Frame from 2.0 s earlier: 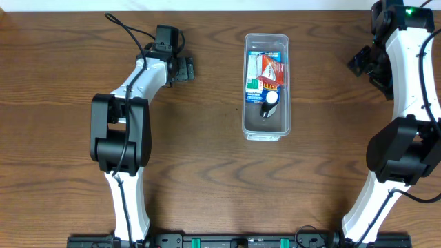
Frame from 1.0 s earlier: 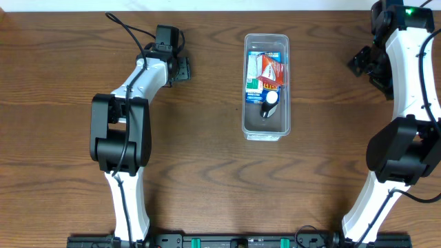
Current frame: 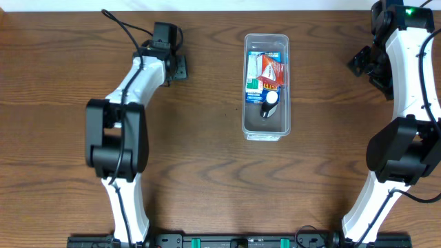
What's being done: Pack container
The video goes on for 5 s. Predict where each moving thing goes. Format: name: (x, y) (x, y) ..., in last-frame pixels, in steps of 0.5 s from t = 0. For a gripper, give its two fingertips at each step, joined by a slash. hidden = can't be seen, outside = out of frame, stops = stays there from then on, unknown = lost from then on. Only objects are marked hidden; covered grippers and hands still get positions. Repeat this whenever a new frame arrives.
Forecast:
robot's left gripper: (162, 70)/(180, 69) (147, 64)/(170, 62) (174, 90)/(196, 89) (226, 103)/(248, 108) (245, 113)/(265, 115) (249, 110)/(269, 111) (254, 116)/(275, 118) (254, 118)/(274, 120) (252, 117)/(276, 120) (252, 116)/(278, 118) (218, 110)/(258, 113)

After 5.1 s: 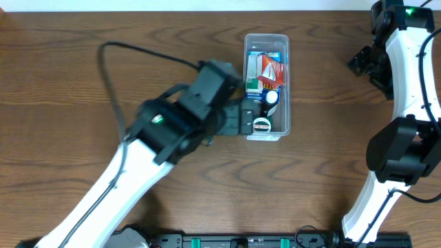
robot's left gripper: (208, 112)/(249, 115) (167, 141)/(211, 145) (121, 184)/(163, 192) (122, 183)/(164, 193) (151, 148)/(188, 164) (150, 140)/(184, 152) (140, 135)/(176, 146) (136, 132)/(172, 144) (133, 135)/(169, 145) stops

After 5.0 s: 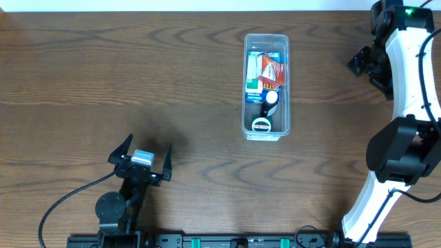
robot's right gripper: (361, 76)/(389, 97) (357, 69)/(386, 91) (331, 94)/(370, 116) (367, 151)/(403, 180) (371, 140)/(398, 166) (344, 130)/(376, 139) (339, 129)/(370, 134) (329, 135)/(363, 139) stops

